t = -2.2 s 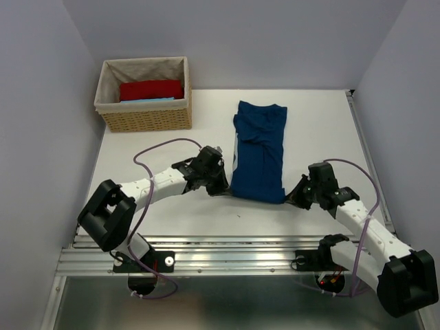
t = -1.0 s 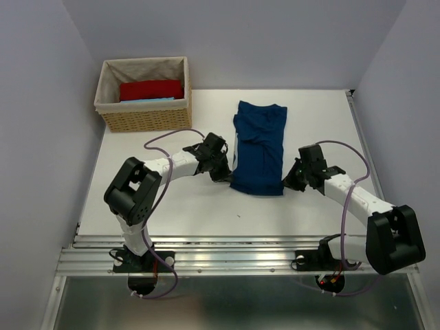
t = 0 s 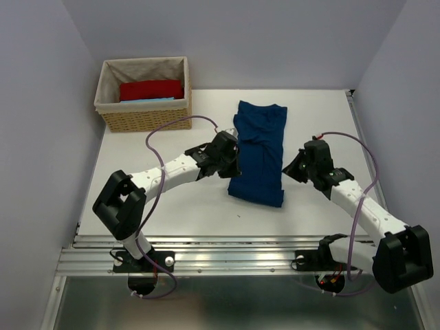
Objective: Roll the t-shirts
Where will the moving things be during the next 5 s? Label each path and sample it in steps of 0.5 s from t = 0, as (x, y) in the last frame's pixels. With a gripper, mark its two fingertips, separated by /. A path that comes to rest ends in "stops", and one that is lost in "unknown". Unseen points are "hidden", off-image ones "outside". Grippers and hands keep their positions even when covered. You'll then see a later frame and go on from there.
robot's left gripper: (241, 174)/(241, 174) (240, 179)/(240, 179) (235, 194)/(235, 194) (233, 192)/(233, 192) (237, 204)/(237, 204) (226, 193)/(236, 193) (220, 207)/(230, 205) (226, 206)/(228, 206) (226, 204)/(226, 204) (226, 193)/(226, 193) (228, 181)/(228, 181)
robot's right gripper: (284, 170)/(284, 170) (282, 192)/(282, 192) (274, 200)/(274, 200) (269, 196)/(269, 196) (260, 205)/(260, 205) (270, 194)/(277, 197) (274, 211)/(283, 217) (275, 213)/(276, 215) (276, 210)/(276, 210) (276, 200)/(276, 200) (277, 191)/(277, 191)

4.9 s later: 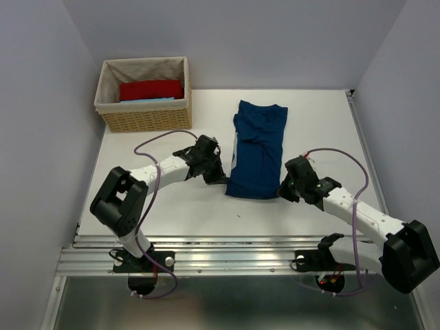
robot's left gripper: (227, 182)/(227, 182) (230, 177)/(230, 177) (229, 175)/(229, 175) (225, 162)/(225, 162) (242, 180)/(242, 180) (241, 183)/(241, 183) (240, 183)/(240, 183) (236, 180)/(236, 180) (242, 173)/(242, 173) (240, 177)/(240, 177) (240, 173)/(240, 173)
robot's right gripper: (277, 192)/(277, 192) (280, 185)/(280, 185) (280, 182)/(280, 182) (280, 182)/(280, 182) (280, 182)/(280, 182) (278, 168)/(286, 172) (268, 180)/(268, 180) (274, 178)/(274, 178) (270, 170)/(270, 170) (276, 174)/(276, 174) (263, 171)/(263, 171)

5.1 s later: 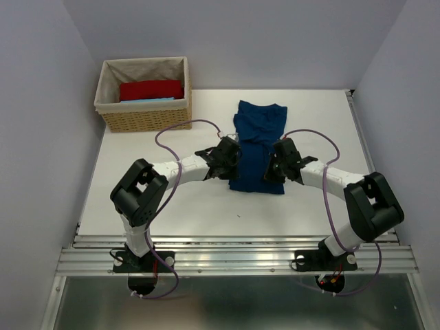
robot's left gripper: (238, 177)/(238, 177) (239, 179)/(239, 179) (240, 180)/(240, 180) (235, 165)/(237, 165) (221, 191)/(234, 189) (231, 190)/(238, 188) (232, 188)/(232, 188) (228, 187)/(228, 187) (224, 190)/(234, 188) (224, 189)/(232, 187) (229, 189)/(229, 189)
robot's right gripper: (263, 178)/(263, 178) (270, 172)/(270, 172) (277, 180)/(278, 180) (284, 165)/(286, 166) (284, 191)/(292, 197) (280, 188)/(285, 193) (282, 191)/(282, 191) (282, 189)/(282, 189) (280, 191)/(286, 197) (275, 190)/(279, 195) (277, 190)/(277, 190)

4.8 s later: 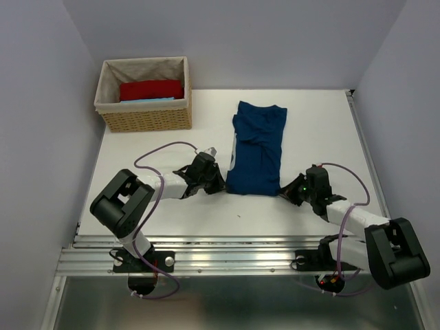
robot's left gripper: (229, 188)/(229, 188) (230, 189)/(230, 189) (230, 192)/(230, 192) (229, 193)/(229, 193) (229, 193)/(229, 193) (229, 193)/(229, 193) (229, 193)/(229, 193) (225, 185)/(225, 185) (223, 183)/(223, 183) (221, 181)/(221, 181) (212, 185)/(228, 176)
robot's right gripper: (276, 192)/(276, 192) (279, 193)/(279, 193) (281, 199)/(282, 200) (282, 196)/(284, 199) (275, 185)/(276, 185) (277, 186)/(277, 187) (278, 185)/(283, 187) (249, 194)/(262, 189) (245, 203)/(256, 191) (253, 193)/(257, 188) (252, 190)/(253, 190)

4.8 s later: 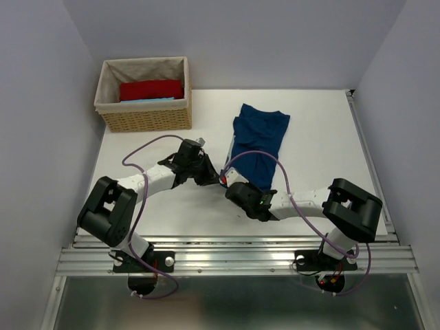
navy blue t-shirt: (256, 152) (255, 152) (254, 152) (254, 153) (253, 152) (252, 151) (251, 151) (248, 153) (246, 154) stops
robot's left gripper: (220, 180)/(222, 180) (211, 191)/(225, 178) (216, 195)/(226, 179) (223, 185)/(223, 185) (222, 181)/(222, 181) (219, 179)/(219, 179) (218, 179)/(218, 179) (212, 183)/(221, 167) (201, 176)/(210, 161) (196, 181)/(206, 166) (199, 180)/(204, 174)
robot's right gripper: (254, 189)/(254, 189) (250, 192)/(251, 191) (247, 192)/(248, 192) (241, 197)/(254, 186) (237, 198)/(251, 183) (235, 194)/(243, 184) (237, 184)/(238, 184) (229, 192)/(230, 191) (227, 191)/(228, 190) (224, 185)/(224, 184) (221, 189)/(222, 188)

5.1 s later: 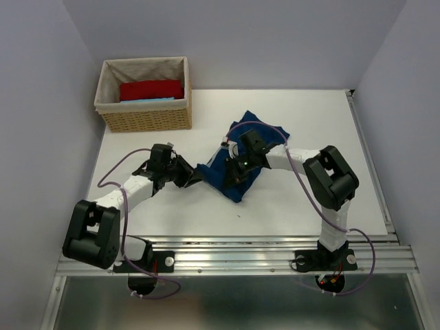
robot's left gripper: (201, 179)/(203, 176) (207, 169)/(207, 169) (209, 170)/(209, 170) (210, 169)/(210, 169) (210, 169)/(210, 168) (210, 169)/(210, 169) (209, 168)/(209, 168) stops
robot's right gripper: (222, 188)/(223, 188) (224, 187)/(224, 187) (222, 185)/(230, 184) (228, 197)/(238, 192) (227, 198)/(236, 193) (230, 195)/(231, 194) (231, 185)/(232, 185) (234, 188)/(234, 188) (234, 195)/(234, 195) (233, 190)/(242, 188) (234, 182)/(234, 182)

